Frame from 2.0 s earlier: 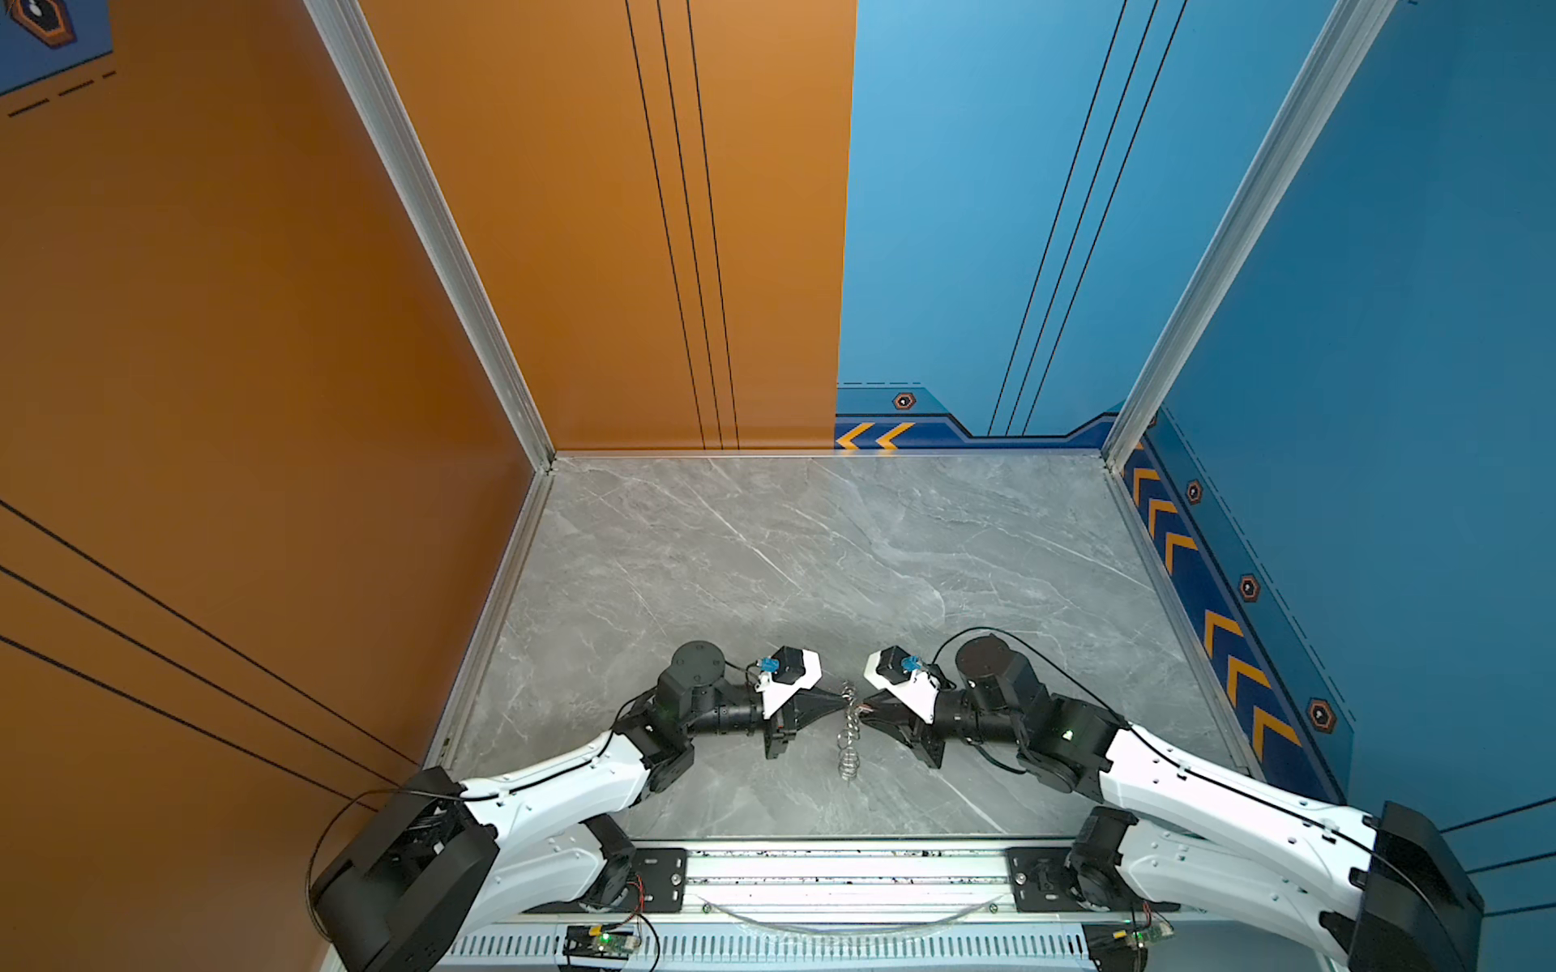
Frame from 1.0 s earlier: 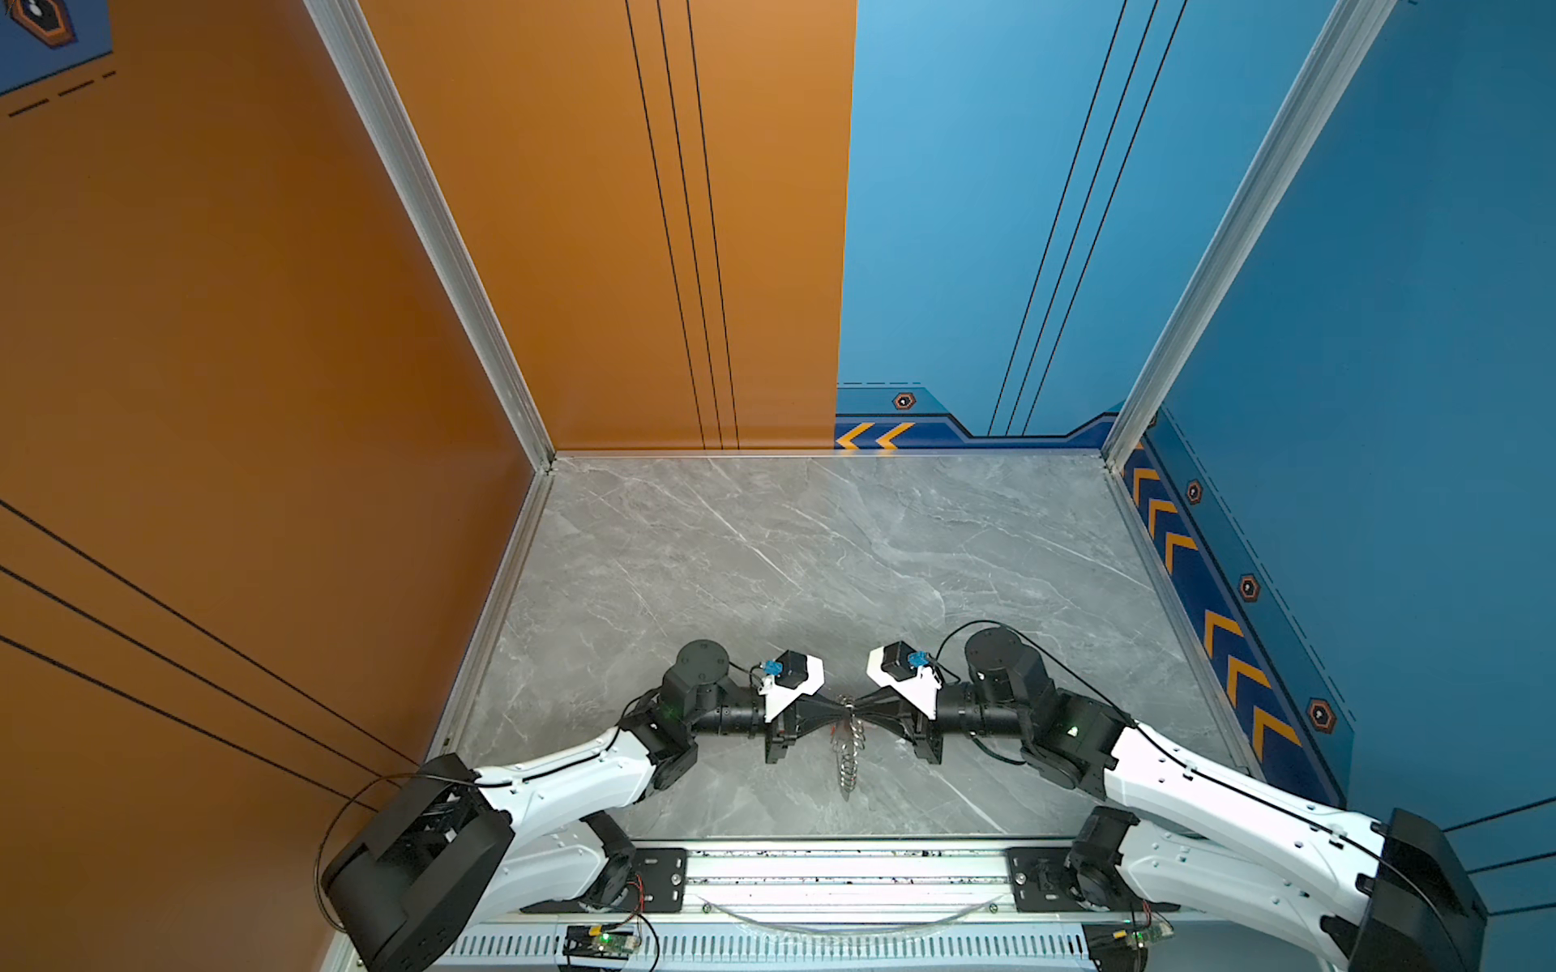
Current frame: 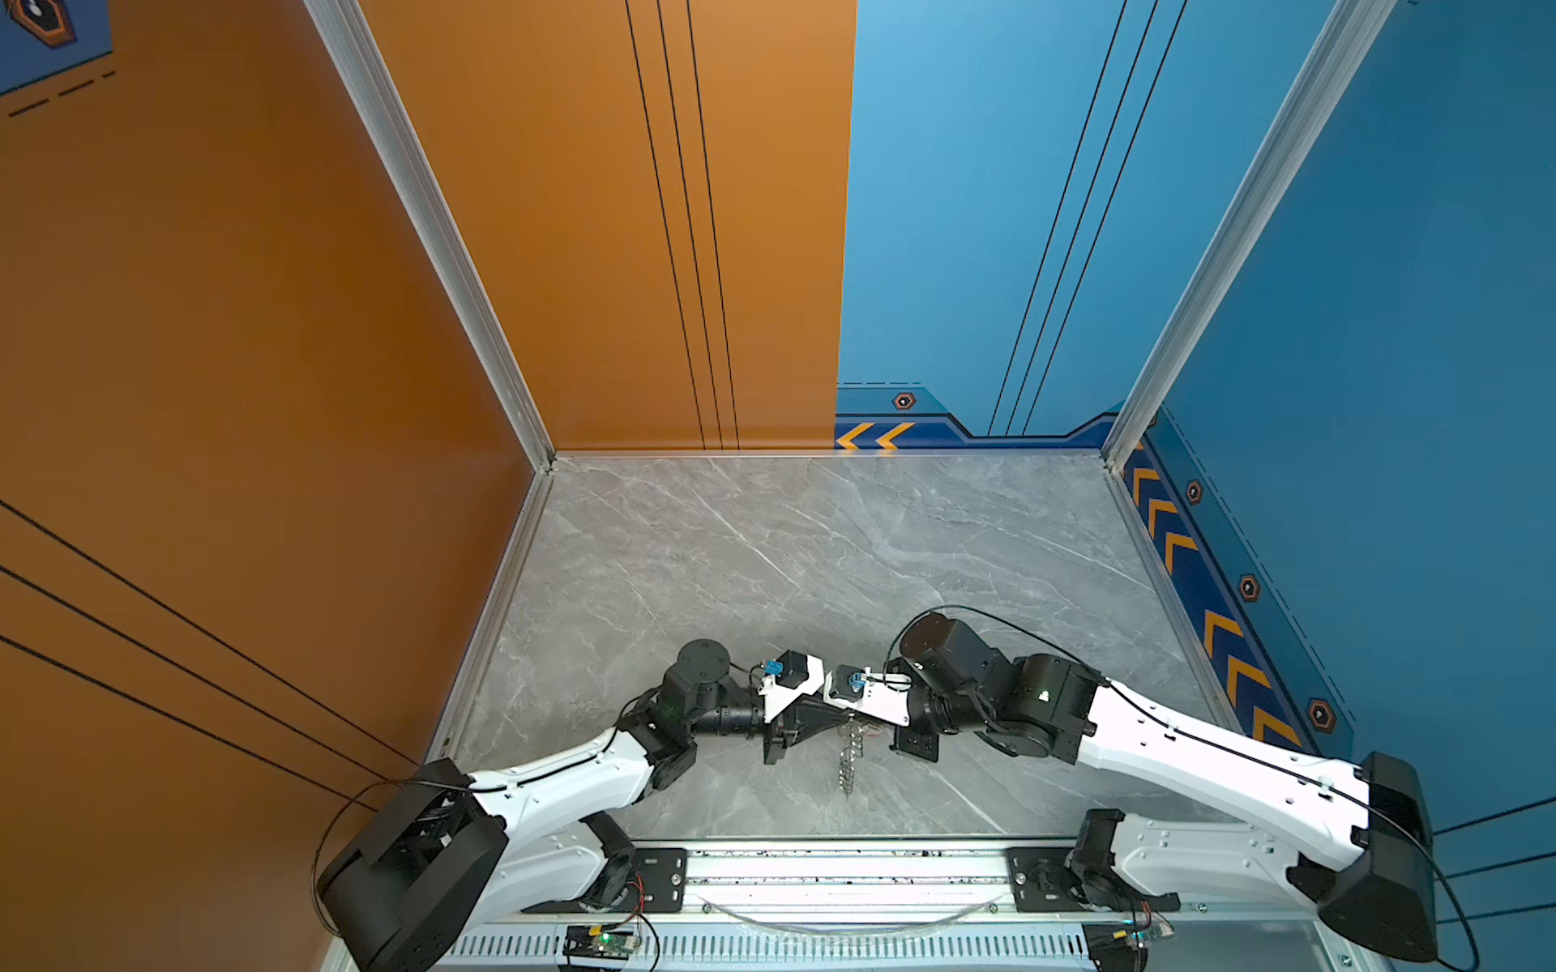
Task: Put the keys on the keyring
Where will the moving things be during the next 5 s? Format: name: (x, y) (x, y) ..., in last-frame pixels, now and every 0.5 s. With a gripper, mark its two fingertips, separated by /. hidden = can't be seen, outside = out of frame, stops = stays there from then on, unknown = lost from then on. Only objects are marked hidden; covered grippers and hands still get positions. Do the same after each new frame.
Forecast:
robot's left gripper: (846, 709)/(847, 718) (850, 713)/(850, 715) (852, 706)/(853, 714) (854, 710)/(855, 710) (851, 698)/(851, 698) (846, 695)/(846, 696) (846, 694)/(846, 694) (846, 689)/(846, 689) (841, 685)/(841, 685) (843, 697)/(843, 698) (845, 703)/(845, 703)
robot's right gripper: (858, 717)/(858, 717) (858, 716)/(858, 715) (860, 715)/(860, 714) (860, 709)/(860, 709) (863, 706)/(865, 696) (862, 708)/(864, 699) (860, 696)/(864, 685) (856, 702)/(857, 698) (868, 717)/(873, 699) (862, 710)/(866, 694) (857, 712)/(859, 704)

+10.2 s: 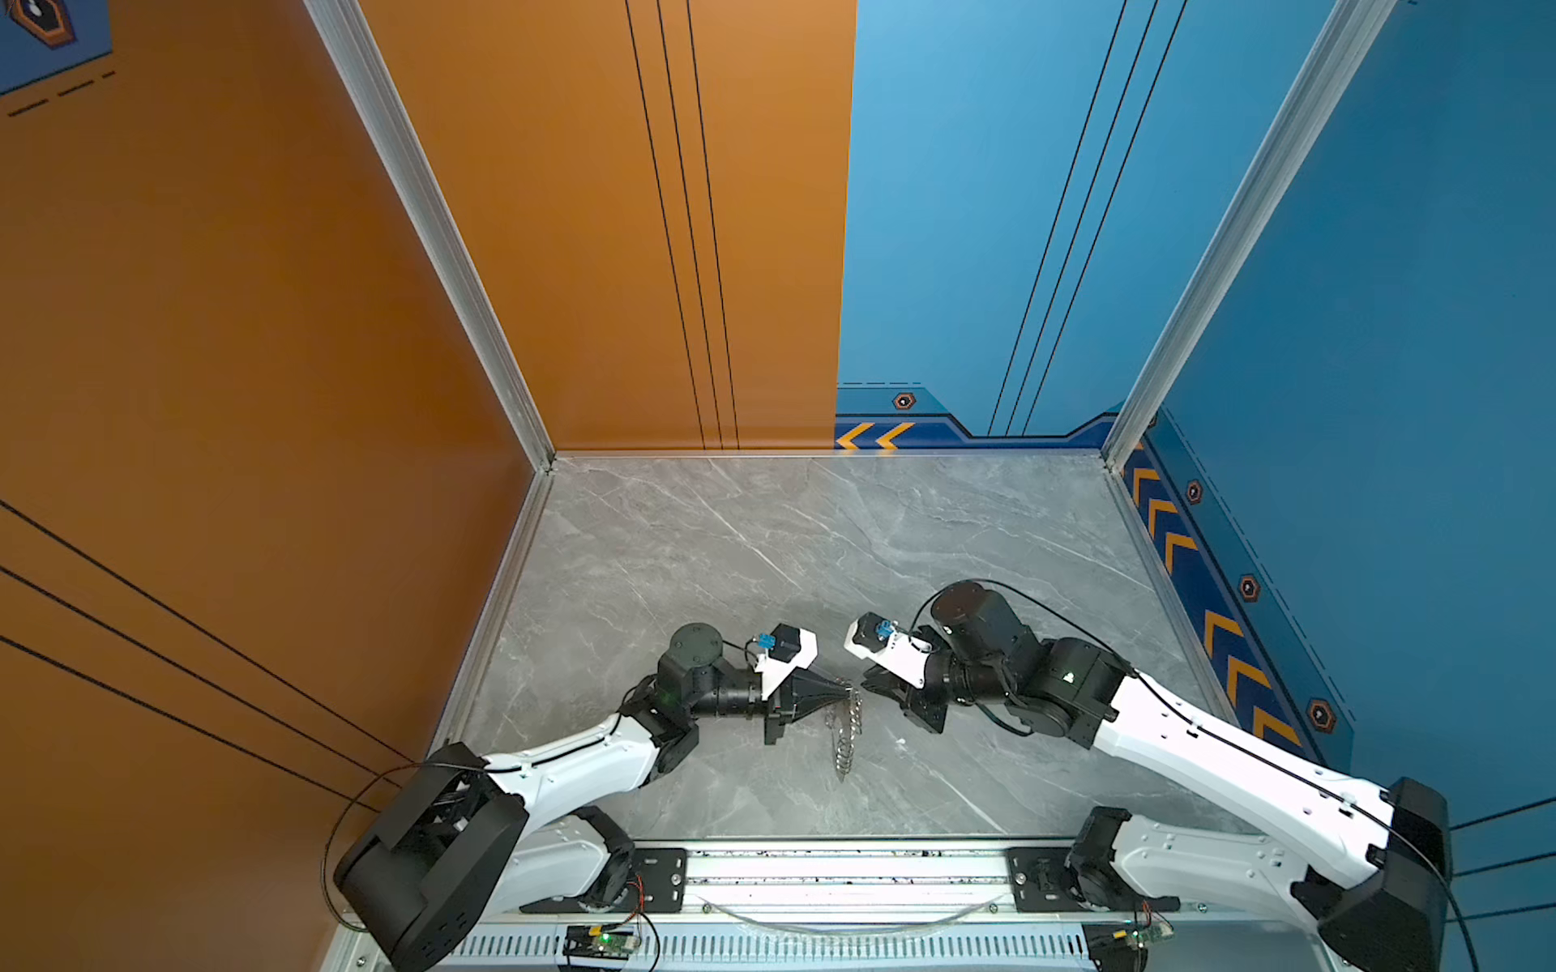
robot's right gripper: (865, 686)/(867, 678) (860, 695)/(863, 688) (856, 695)/(857, 694) (840, 709)/(843, 700) (868, 682)/(874, 667) (852, 689)/(857, 677) (852, 692)/(852, 691) (853, 703)/(853, 702) (854, 701)/(855, 700) (866, 692)/(870, 681) (845, 701)/(848, 692)

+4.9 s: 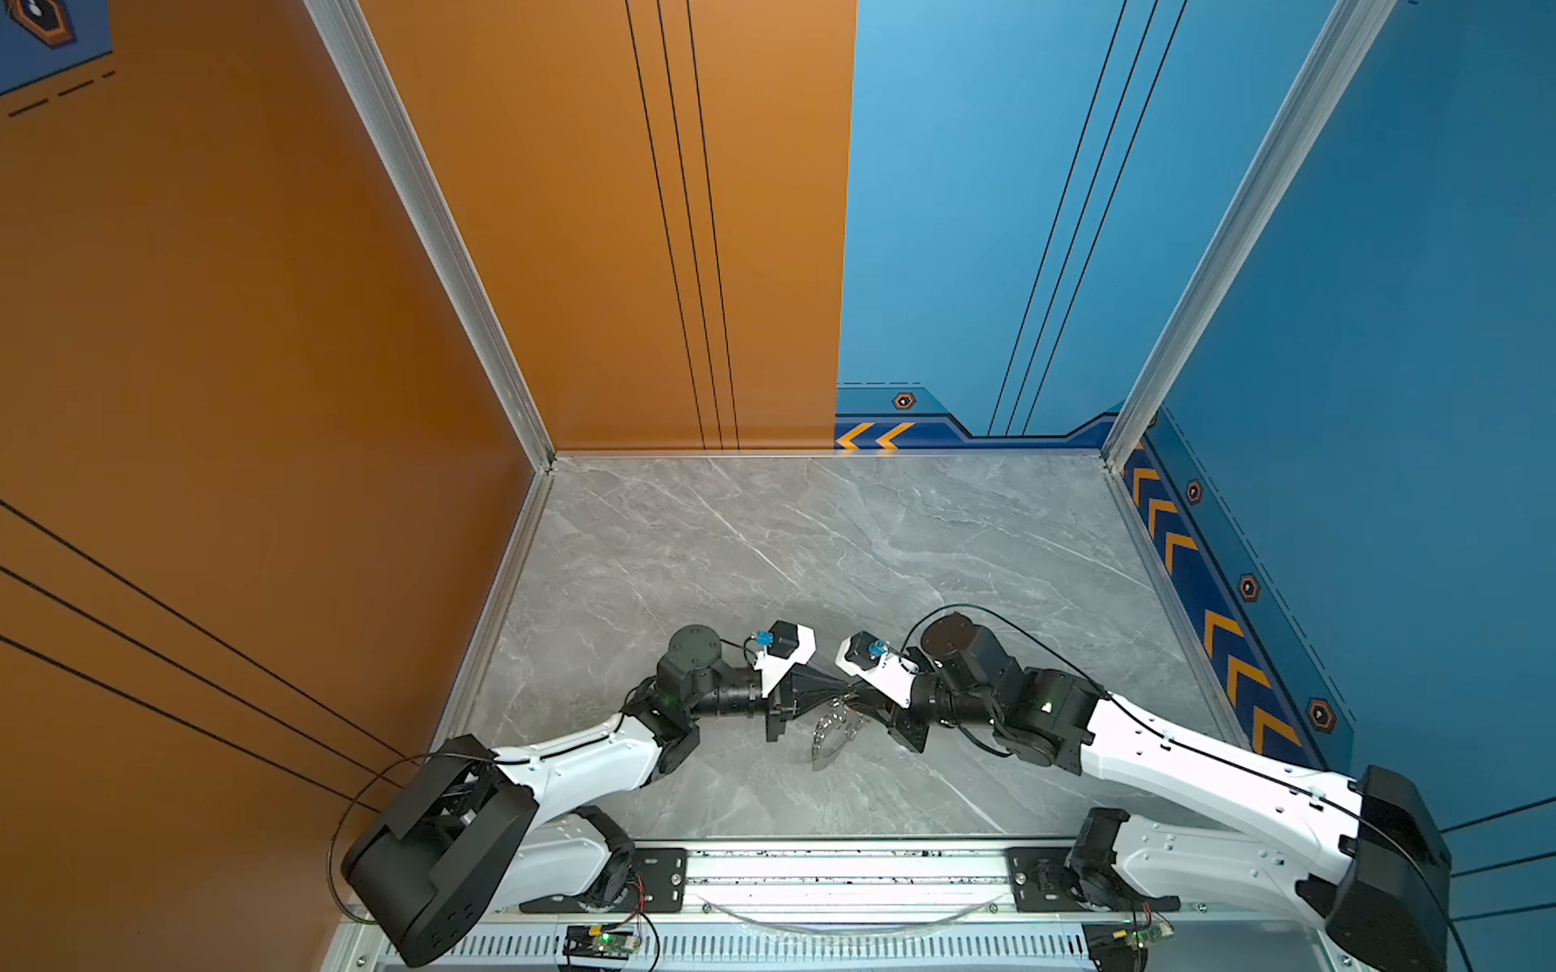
large metal keyring with small rings: (836, 729) (830, 725) (832, 685) (833, 663) (831, 649) (831, 642) (844, 646) (842, 636) (847, 632) hidden (953, 651)
key with red tag: (853, 707) (843, 701) (845, 662) (839, 644) (838, 636) (836, 632) (846, 632) (846, 627) hidden hidden hidden
robot's left gripper: (847, 688)/(847, 689) (840, 684)/(840, 684) (830, 644)/(830, 644) (835, 618)/(835, 618) (829, 607)/(829, 607) (827, 600)/(827, 600) (836, 605)/(836, 605) (821, 598)/(821, 598) (688, 575)/(738, 572) (647, 598)/(713, 595) (640, 608)/(705, 606)
robot's right gripper: (849, 703)/(852, 692) (839, 699)/(841, 694) (863, 701)/(875, 676) (826, 725)/(848, 685) (835, 678)/(855, 657) (836, 697)/(860, 669) (824, 704)/(844, 680) (855, 663)/(856, 663) (886, 623)/(886, 622) (953, 650)/(954, 650) (964, 634)/(964, 634)

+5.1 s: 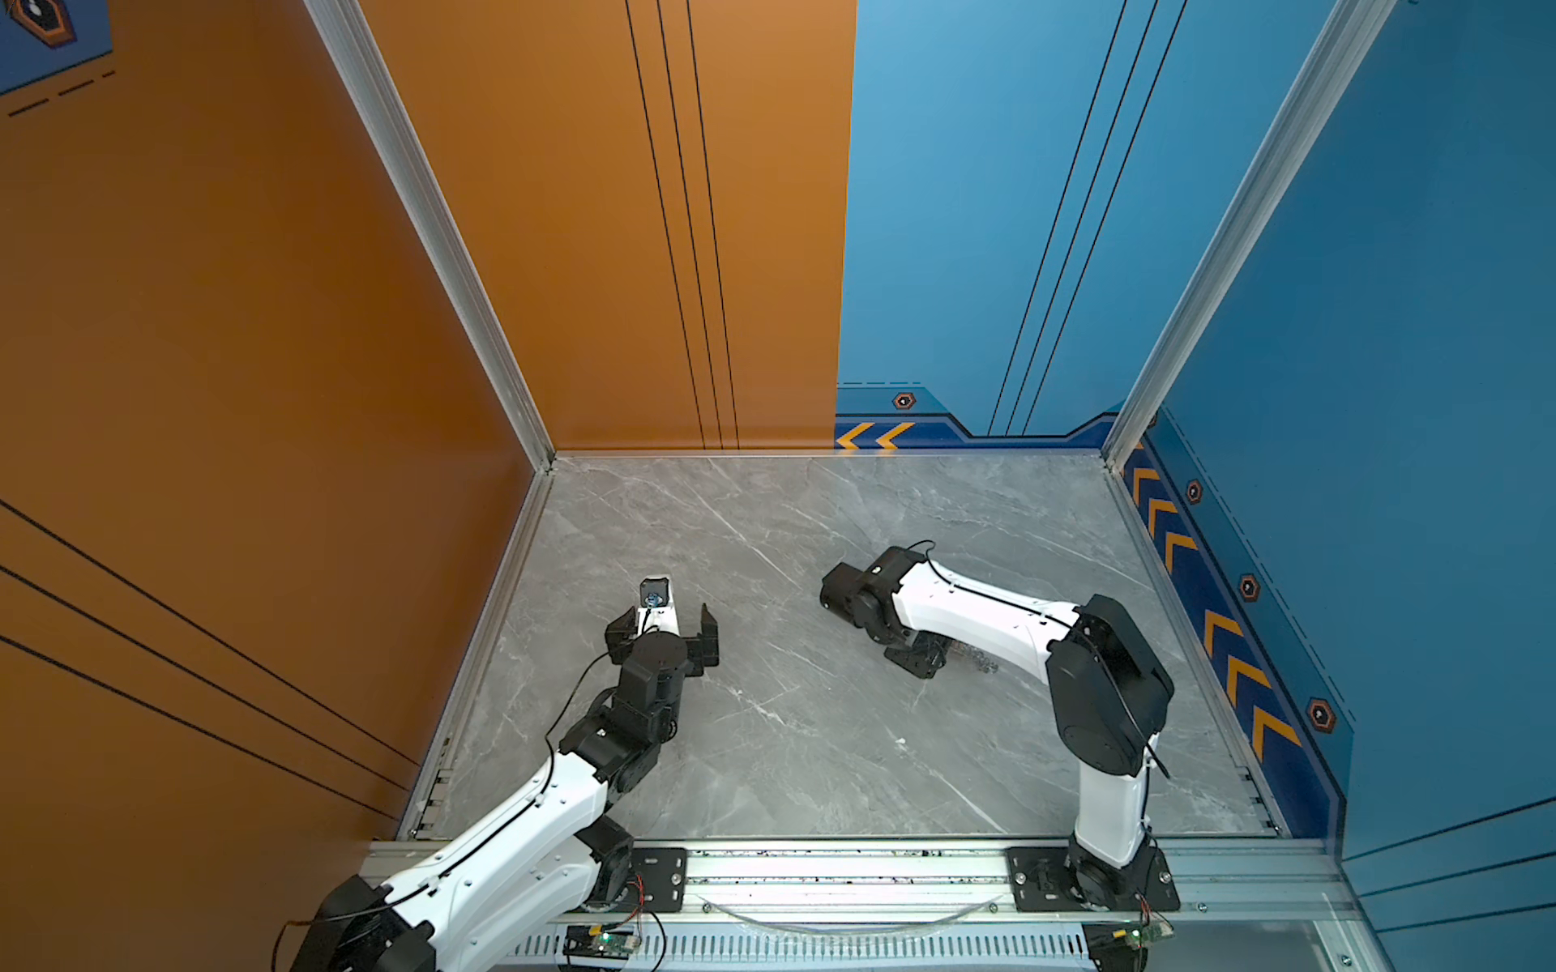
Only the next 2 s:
large metal keyring with small rings: (953, 651) hidden hidden (905, 690) (905, 690)
robot's left gripper: (636, 610)/(701, 607) (630, 610)/(695, 606) (617, 606)/(683, 599) (572, 604)/(634, 592) (601, 592)/(658, 587)
robot's right gripper: (947, 643)/(948, 643) (904, 703)/(909, 686) (920, 697)/(940, 662) (986, 631)/(1046, 612) (998, 602)/(1057, 599)

